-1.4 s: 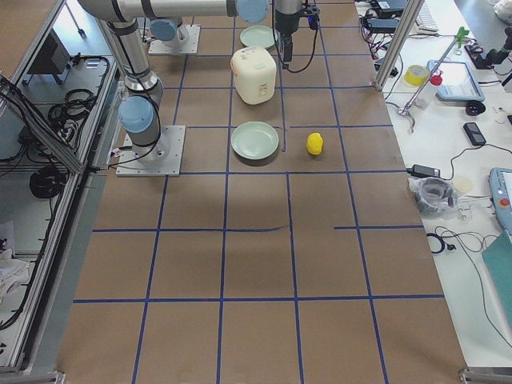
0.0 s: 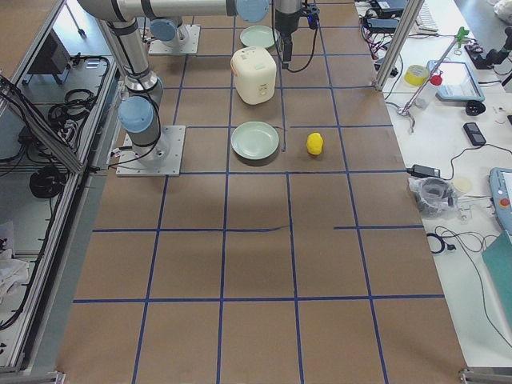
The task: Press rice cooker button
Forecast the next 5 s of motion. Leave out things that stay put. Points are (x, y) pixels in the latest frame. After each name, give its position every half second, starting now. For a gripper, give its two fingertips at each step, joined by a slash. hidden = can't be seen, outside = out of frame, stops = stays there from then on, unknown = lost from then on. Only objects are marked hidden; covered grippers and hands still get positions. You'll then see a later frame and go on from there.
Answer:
black robot gripper: (285, 68)/(287, 68) (284, 67)/(286, 67) (282, 64)/(285, 64) (279, 59)/(281, 59) (272, 55)/(274, 55) (266, 57)/(268, 57) (260, 62)/(262, 62) (258, 64)/(261, 64) (257, 65)/(259, 65) (256, 67)/(259, 67) (264, 58)/(266, 58)

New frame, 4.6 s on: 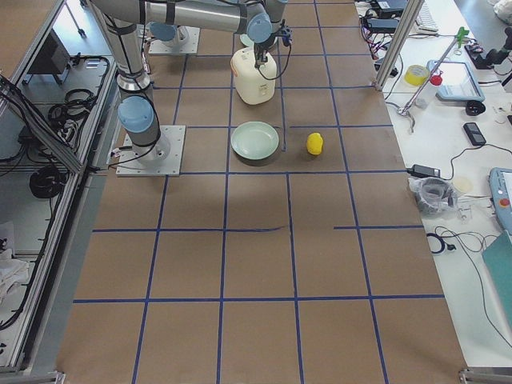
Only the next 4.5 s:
white rice cooker lid: (253, 60) (251, 53) (250, 46) (248, 41) (247, 36) stops
black robot gripper: (256, 67)/(258, 67) (265, 57)/(268, 57) (273, 51)/(276, 51) (278, 56)/(281, 56) (284, 62)/(286, 62) (285, 66)/(287, 66) (282, 67)/(284, 67) stops

